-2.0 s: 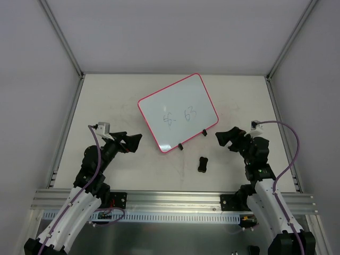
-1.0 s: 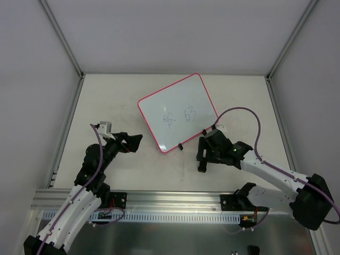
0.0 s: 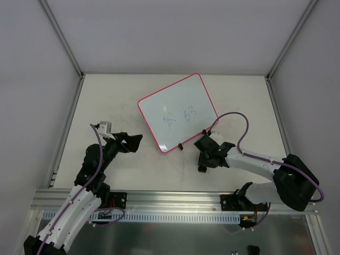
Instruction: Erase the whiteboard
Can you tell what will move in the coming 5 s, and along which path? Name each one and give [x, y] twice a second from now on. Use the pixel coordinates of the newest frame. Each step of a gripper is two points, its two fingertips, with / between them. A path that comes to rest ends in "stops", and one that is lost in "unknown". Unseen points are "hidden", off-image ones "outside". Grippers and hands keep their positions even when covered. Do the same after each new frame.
black bone-shaped eraser: [203, 165] [200, 143] [175, 122] [166, 118] [166, 118] [167, 119] [166, 120] [164, 121] [161, 122] [164, 118] [178, 108]
left gripper: [143, 135]/[127, 133] [143, 135]/[127, 133] [143, 135]/[127, 133] [146, 131]/[131, 128] [148, 123]/[136, 121] [152, 119]/[143, 117] [152, 118]/[148, 117] [152, 118]/[150, 117] stops
right gripper: [199, 164]/[207, 166] [195, 143]/[203, 145] [172, 123]/[179, 121] [163, 119]/[170, 117] [163, 119]/[170, 117] [163, 120]/[171, 118] [162, 121]/[170, 119] [160, 122]/[168, 120] [158, 123]/[165, 120] [161, 119]/[168, 117] [176, 109]/[183, 106]

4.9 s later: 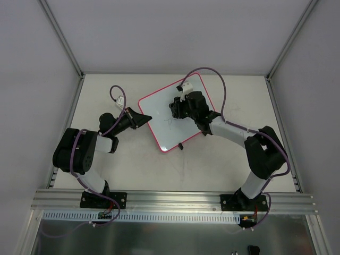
black bone-shaped eraser: [174, 109] [195, 103] [198, 103] [192, 105] [168, 118] [159, 124] [161, 122] [173, 117] [188, 112] [198, 108] [179, 114]
right gripper: [172, 110]/[178, 107] [192, 104]/[199, 102] [194, 104]/[201, 102] [189, 106]/[196, 104] [165, 119]/[172, 117] [156, 125]/[163, 123] [159, 123]/[165, 121] [171, 118]/[178, 116] [185, 112]/[192, 112] [195, 107]/[202, 108] [177, 114]/[184, 114]

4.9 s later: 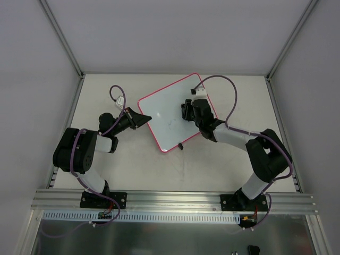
black bone-shaped eraser: [184, 111] [160, 125] [160, 127] [171, 122] [190, 114] [198, 111] [197, 112] [181, 120] [165, 128] [155, 136] [161, 139]
right gripper: [182, 111]/[189, 111] [158, 126]/[165, 124] [158, 128]/[165, 126] [168, 122]/[175, 121] [187, 113]/[193, 114] [195, 110]/[202, 112] [194, 111]/[201, 113] [178, 119]/[185, 120] [162, 128]/[169, 127] [152, 136]/[159, 135] [158, 139]/[165, 139]

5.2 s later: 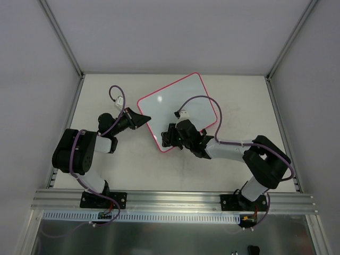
black bone-shaped eraser: [166, 139] [180, 132] [191, 124] [201, 114] [203, 113] [193, 116] [184, 125] [193, 139] [201, 152] [203, 155] [203, 156]
right gripper: [163, 139]/[170, 139] [177, 131]/[184, 132] [188, 122]/[195, 124] [198, 113]/[204, 115] [200, 112]/[207, 114] [190, 115]/[197, 116] [181, 125]/[188, 125] [189, 139]/[197, 138] [197, 152]/[204, 151] [195, 157]/[208, 155] [192, 157]/[209, 155]

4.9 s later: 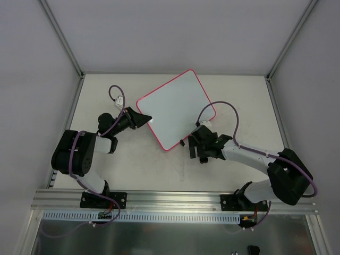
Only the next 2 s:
left gripper: [152, 117]/[148, 116] [152, 119]/[141, 116] [142, 119]/[129, 116] [134, 125]/[120, 125] [133, 131]/[118, 132]
right gripper: [192, 158]/[209, 156] [193, 153]/[210, 151] [202, 150]/[216, 151] [209, 153]/[220, 154] [210, 153]/[222, 154]

